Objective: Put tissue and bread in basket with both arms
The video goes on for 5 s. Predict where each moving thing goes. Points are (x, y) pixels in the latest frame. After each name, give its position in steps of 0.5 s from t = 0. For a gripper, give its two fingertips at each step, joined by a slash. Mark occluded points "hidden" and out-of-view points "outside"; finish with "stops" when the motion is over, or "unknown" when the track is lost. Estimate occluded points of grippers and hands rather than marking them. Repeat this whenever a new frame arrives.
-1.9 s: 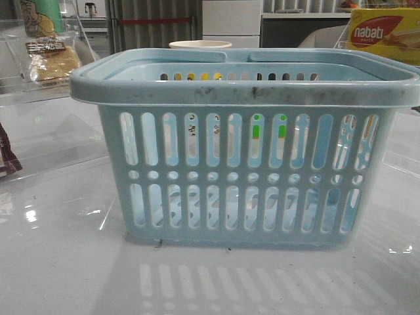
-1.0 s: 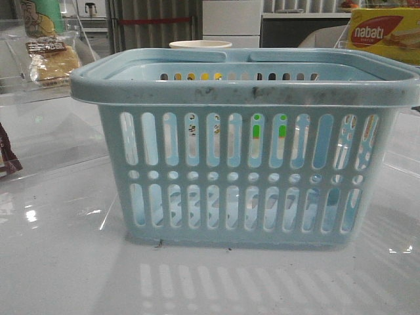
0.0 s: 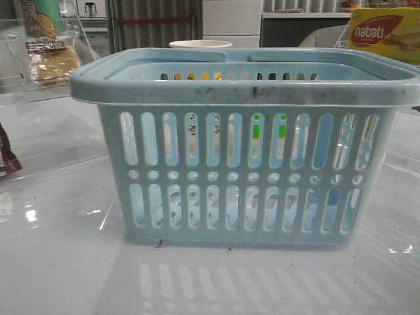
black tissue pack: (417, 106) (417, 106) (418, 105) (419, 104) hidden hidden hidden hidden (302, 8) (314, 134) (271, 184)
right gripper: outside outside outside outside outside outside outside outside outside (283, 43)/(322, 42) (299, 9)/(339, 7)

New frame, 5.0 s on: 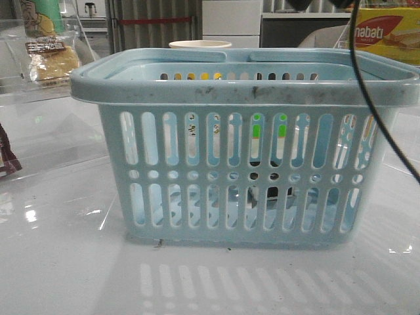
bread in clear wrapper: (51, 60) (51, 60) (51, 60) (51, 60) (51, 60) (52, 60) (54, 60) (51, 51) (36, 24) (84, 5) (169, 25)

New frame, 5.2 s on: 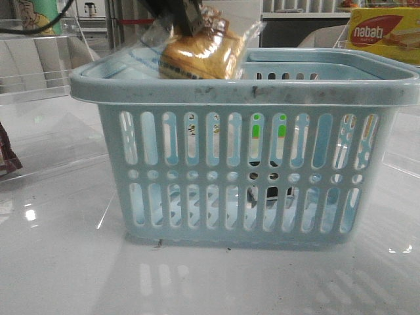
bread in clear wrapper: (199, 51) (195, 95) (192, 139) (190, 156) stops

